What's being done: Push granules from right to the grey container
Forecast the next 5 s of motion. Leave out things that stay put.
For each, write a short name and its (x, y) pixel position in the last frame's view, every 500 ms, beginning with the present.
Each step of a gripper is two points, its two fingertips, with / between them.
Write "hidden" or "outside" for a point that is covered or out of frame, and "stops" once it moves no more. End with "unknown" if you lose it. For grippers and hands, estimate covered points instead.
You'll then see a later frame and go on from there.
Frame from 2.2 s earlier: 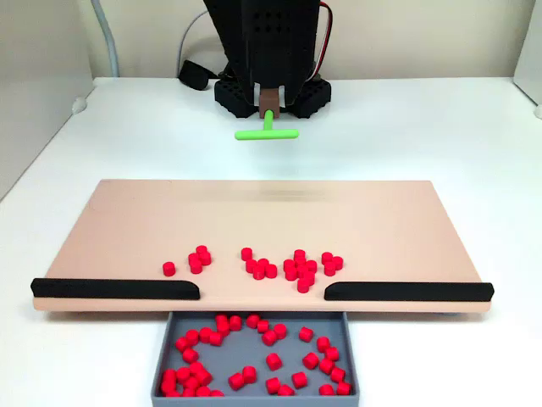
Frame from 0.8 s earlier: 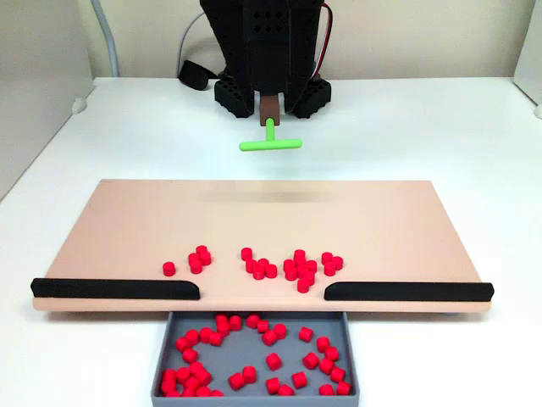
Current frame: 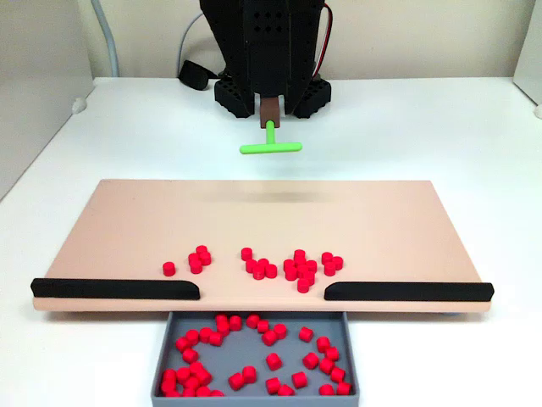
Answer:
green T-shaped pusher with brown handle: (270, 129) (262, 135) (210, 134) (141, 153) (106, 186) (107, 210) (116, 230) (126, 241) (133, 245) (141, 250) (150, 253)
red granule: (169, 269) (169, 269) (169, 269) (169, 269) (169, 269) (169, 269) (169, 269) (169, 269) (171, 269) (180, 270) (190, 273)
gripper: (258, 109)/(269, 109) (252, 111)/(264, 112) (210, 113)/(222, 111) (104, 147)/(115, 143) (60, 180)/(70, 174) (63, 215)/(72, 209) (75, 227)/(84, 219) (76, 239)/(84, 232) (87, 245)/(96, 237) (96, 251)/(103, 243) (105, 254)/(113, 245)

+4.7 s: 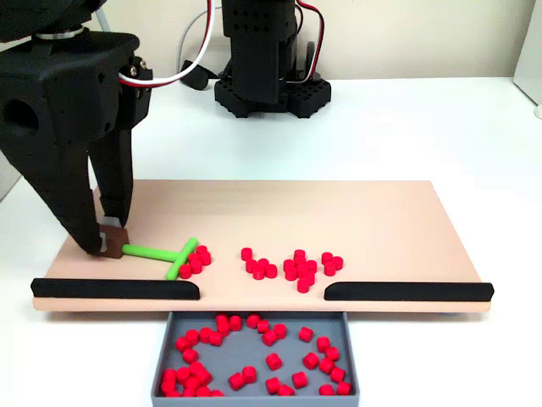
green T-shaped pusher with brown handle: (146, 252) (153, 254) (169, 257) (179, 261) (188, 265) (197, 271) (203, 276) (212, 281) (217, 258) (228, 182) (250, 120)
red granule: (185, 271) (193, 274) (211, 278) (219, 281) (228, 286) (237, 292) (244, 329) (241, 354) (236, 359) stops
red granule: (196, 267) (201, 268) (215, 270) (224, 274) (233, 278) (243, 284) (251, 290) (255, 319) (257, 332) stops
red granule: (194, 259) (201, 260) (218, 263) (228, 266) (239, 271) (250, 277) (259, 283) (267, 286) stops
red granule: (202, 251) (206, 252) (224, 252) (235, 252) (240, 252) stops
red granule: (205, 259) (212, 258) (229, 259) (235, 260) (241, 261) (247, 263) stops
red granule: (249, 374) (249, 374) (249, 374) (249, 374) (249, 374) (249, 374) (249, 374) (255, 378) stops
gripper: (100, 253)/(108, 244) (108, 254)/(116, 246) (124, 258)/(131, 250) (130, 257)/(138, 249) (140, 259)/(149, 252) (145, 262)/(156, 254) (158, 263)/(168, 256) (171, 265)/(184, 259) (185, 266)/(199, 261) (217, 150)/(233, 150) (242, 98)/(254, 99)

